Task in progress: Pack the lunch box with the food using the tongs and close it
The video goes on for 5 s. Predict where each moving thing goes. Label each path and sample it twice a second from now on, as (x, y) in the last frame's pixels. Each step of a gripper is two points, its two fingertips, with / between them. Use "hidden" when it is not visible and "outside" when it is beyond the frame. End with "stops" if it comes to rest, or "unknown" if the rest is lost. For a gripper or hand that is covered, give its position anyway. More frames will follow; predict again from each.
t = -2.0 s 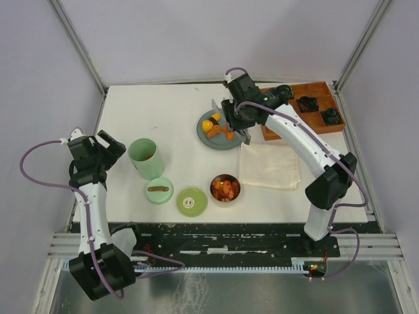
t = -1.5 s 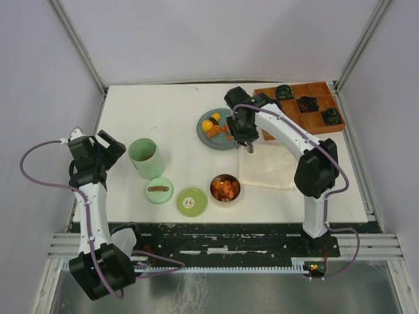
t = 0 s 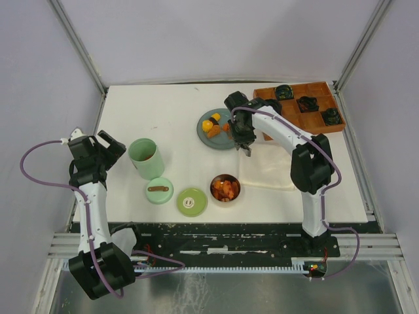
metal tongs: (240, 141) (241, 137) (241, 134) (233, 129) (206, 130) (174, 145) (171, 152) (170, 154) (170, 154) (170, 152) (174, 146)
bright orange food slice: (228, 130) (230, 126) (230, 121) (218, 111) (182, 110) (143, 131) (142, 141) (141, 146) (142, 146) (144, 150) (148, 158)
robot's right gripper: (239, 148)/(244, 147) (242, 142)/(247, 141) (241, 141)/(246, 141) (230, 134)/(235, 134) (207, 136)/(212, 136) (171, 153)/(176, 151) (169, 161)/(174, 158) (169, 163)/(174, 161) (169, 162)/(175, 159) (169, 162)/(175, 158) (170, 157)/(176, 153)

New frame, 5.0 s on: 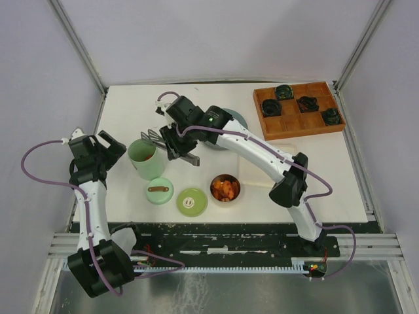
metal tongs: (171, 148) (208, 127) (229, 134) (229, 137) (228, 139) (229, 141) (235, 143) (239, 142) (238, 138) (239, 138) (235, 133)
orange-brown fried chicken piece: hidden hidden (214, 132) (213, 132) (213, 131) (214, 129) (220, 130) (223, 132) (222, 133) (222, 133) (218, 125)
robot's right gripper: (169, 158)/(176, 154) (202, 135)/(210, 133) (225, 143)/(234, 141) (223, 146)/(233, 145) (222, 148)/(232, 147) (223, 148)/(230, 148) (234, 147)/(240, 146) (235, 150)/(244, 149) (232, 146)/(241, 146) (233, 146)/(239, 146) (233, 141)/(239, 141)

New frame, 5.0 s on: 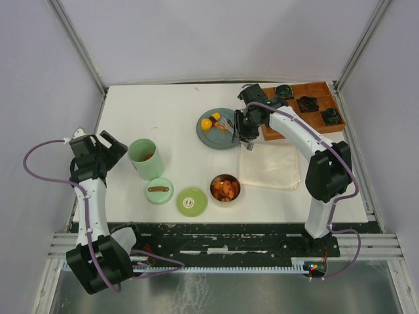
metal tongs: (236, 133) (225, 128) (202, 134) (181, 141) (174, 150) (172, 152) (172, 151) (172, 149) (172, 143) (206, 132) (224, 132)
orange-brown fried chicken piece: (219, 126) (205, 118) (177, 127) (151, 136) (145, 145) (145, 148) (145, 149) (147, 152) (150, 157) stops
robot's right gripper: (233, 141)/(239, 141) (220, 135)/(225, 136) (196, 139)/(201, 139) (179, 151)/(184, 150) (173, 159)/(178, 157) (171, 160)/(177, 157) (171, 160)/(177, 156) (171, 159)/(178, 155) (169, 155)/(176, 151) (202, 125)/(211, 123) (220, 140)/(230, 139)

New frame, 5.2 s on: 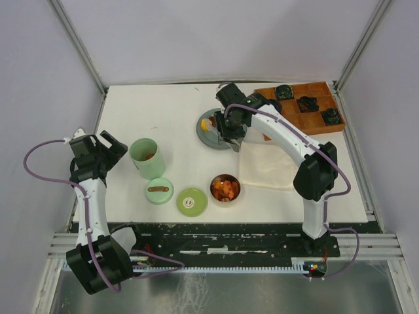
metal tongs: (224, 135) (220, 134) (217, 132) (217, 132) (223, 137) (228, 141) (229, 142) (229, 142) (221, 131) (184, 138) (173, 152)
round yellow food piece: (206, 124) (206, 124) (206, 124) (206, 124) (212, 131) (216, 135) (217, 136) (217, 135) (208, 117) (159, 125) (147, 141)
robot's right gripper: (220, 142)/(229, 141) (215, 141)/(224, 139) (213, 140)/(223, 139) (212, 139)/(222, 137) (219, 145)/(226, 143) (228, 149)/(236, 147) (227, 151)/(236, 148) (227, 151)/(234, 148) (217, 139)/(224, 138) (182, 147)/(188, 145) (172, 162)/(178, 158)

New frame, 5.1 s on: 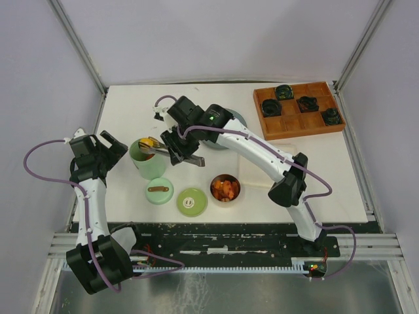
metal tongs: (172, 153) (173, 153) (172, 154) (173, 152) (173, 149) (219, 131) (231, 129) (237, 129) (232, 132) (227, 129) (226, 130)
robot's right gripper: (173, 163)/(179, 158) (174, 163)/(180, 158) (173, 164)/(180, 158) (172, 164)/(180, 157) (172, 160)/(180, 153) (218, 132)/(228, 129) (228, 137)/(238, 135) (233, 138)/(243, 136) (228, 143)/(237, 141) (223, 137)/(232, 136) (221, 140)/(229, 139)

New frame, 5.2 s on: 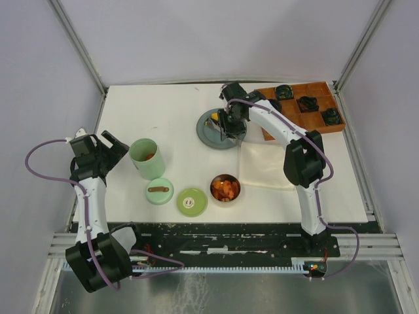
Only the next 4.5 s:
metal tongs: (226, 130) (223, 127) (225, 130) (225, 132) (225, 132) (225, 132) (224, 131) (224, 131) (223, 130) (214, 124)
dark red and brown food piece: (210, 123) (210, 123) (210, 123) (209, 122) (209, 122) (209, 122) (209, 122) (210, 121) (207, 119) (192, 110)
robot's right gripper: (222, 139)/(230, 138) (221, 136)/(230, 135) (221, 139)/(229, 138) (221, 140)/(229, 139) (221, 140)/(229, 139) (221, 140)/(229, 139) (221, 140)/(228, 139) (222, 141)/(227, 140) (222, 138)/(227, 138) (213, 130)/(217, 131)

